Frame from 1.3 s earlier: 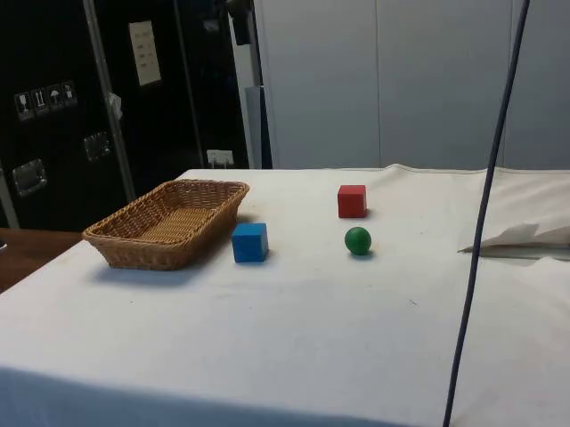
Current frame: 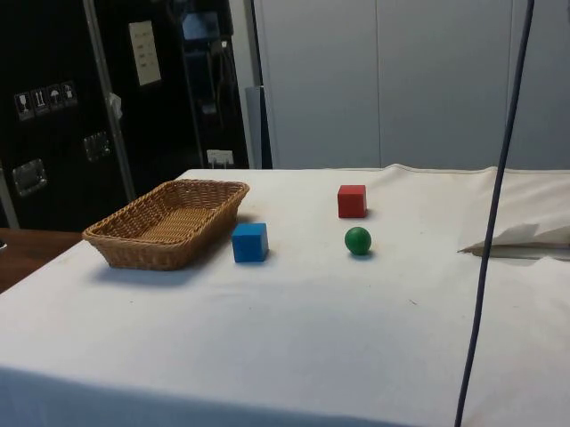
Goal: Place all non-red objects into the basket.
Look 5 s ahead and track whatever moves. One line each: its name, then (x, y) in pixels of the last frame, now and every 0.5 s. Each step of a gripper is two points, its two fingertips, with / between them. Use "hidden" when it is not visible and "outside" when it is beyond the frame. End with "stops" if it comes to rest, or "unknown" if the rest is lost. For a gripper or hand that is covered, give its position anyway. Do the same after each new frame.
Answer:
blue cube: (250, 242) (250, 242) (250, 242) (250, 242) (250, 242) (250, 242) (250, 242) (249, 246) (248, 245) (232, 214) (216, 182)
black robot gripper: (210, 125)/(229, 116) (219, 156)/(235, 141) (229, 187)/(241, 167) (238, 217)/(248, 193) (239, 226)/(250, 201) (240, 240)/(252, 214) (240, 254)/(252, 229) (244, 256)/(250, 240) (242, 254)/(248, 238) (226, 223)/(234, 209) (210, 191)/(219, 179)

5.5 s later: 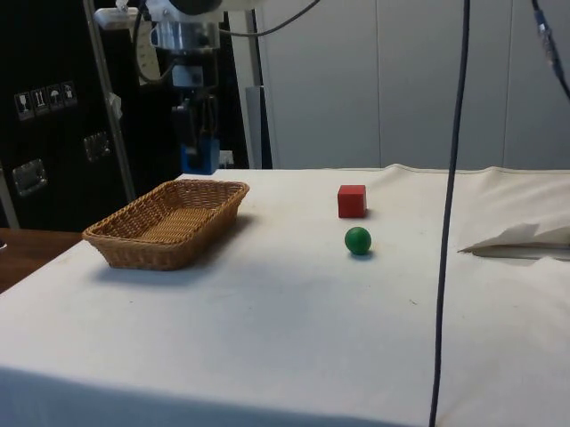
blue cube: (199, 156) (185, 163) (191, 172) (191, 185) (191, 198) (191, 208) stops
black robot gripper: (193, 164)/(204, 154) (178, 170)/(191, 160) (184, 180)/(197, 169) (185, 192)/(197, 181) (186, 205)/(197, 193) (186, 215)/(198, 202) (186, 213)/(197, 200) (185, 211)/(197, 198) (178, 213)/(201, 191) (177, 191)/(201, 173) (181, 160)/(205, 145)

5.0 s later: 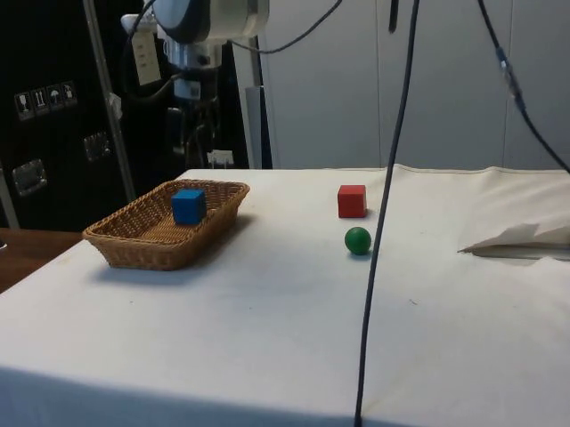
black robot gripper: (181, 160)/(205, 145) (197, 141)/(220, 129) (214, 123)/(234, 113) (239, 117)/(256, 108) (273, 122)/(288, 111) (301, 141)/(312, 126) (330, 171)/(338, 154) (346, 199)/(352, 179) (355, 222)/(359, 200) (357, 241)/(362, 216) (356, 252)/(362, 225)

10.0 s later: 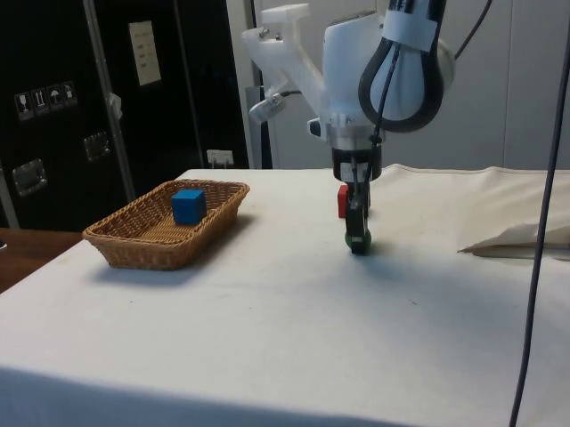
green ball: (358, 238) (346, 217) (319, 198) (282, 181) (243, 168) (207, 174) (176, 188) (170, 199) (163, 210) (169, 219) (177, 228)
black robot gripper: (358, 251)/(360, 237) (346, 230)/(349, 216) (317, 210)/(322, 197) (280, 193)/(285, 181) (240, 179)/(247, 168) (201, 186)/(210, 174) (171, 198)/(181, 186) (165, 209)/(174, 196) (158, 220)/(168, 207) (154, 228)/(169, 210) (150, 235)/(173, 212)

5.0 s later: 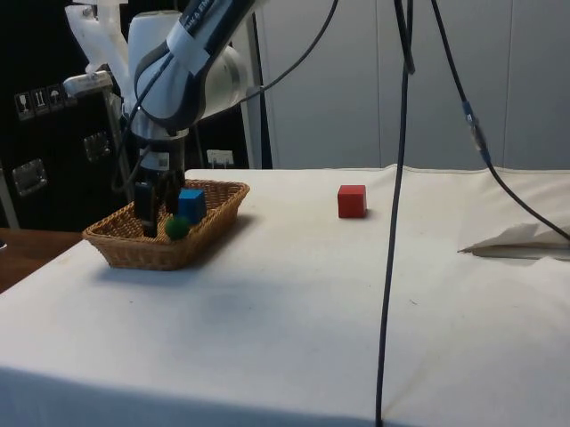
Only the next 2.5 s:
green ball: (177, 228) (186, 224) (195, 221) stops
black robot gripper: (150, 235)/(173, 212) (152, 210)/(176, 189) (155, 185)/(180, 167) (165, 159)/(189, 145) (178, 139)/(201, 128) (198, 122)/(219, 114)

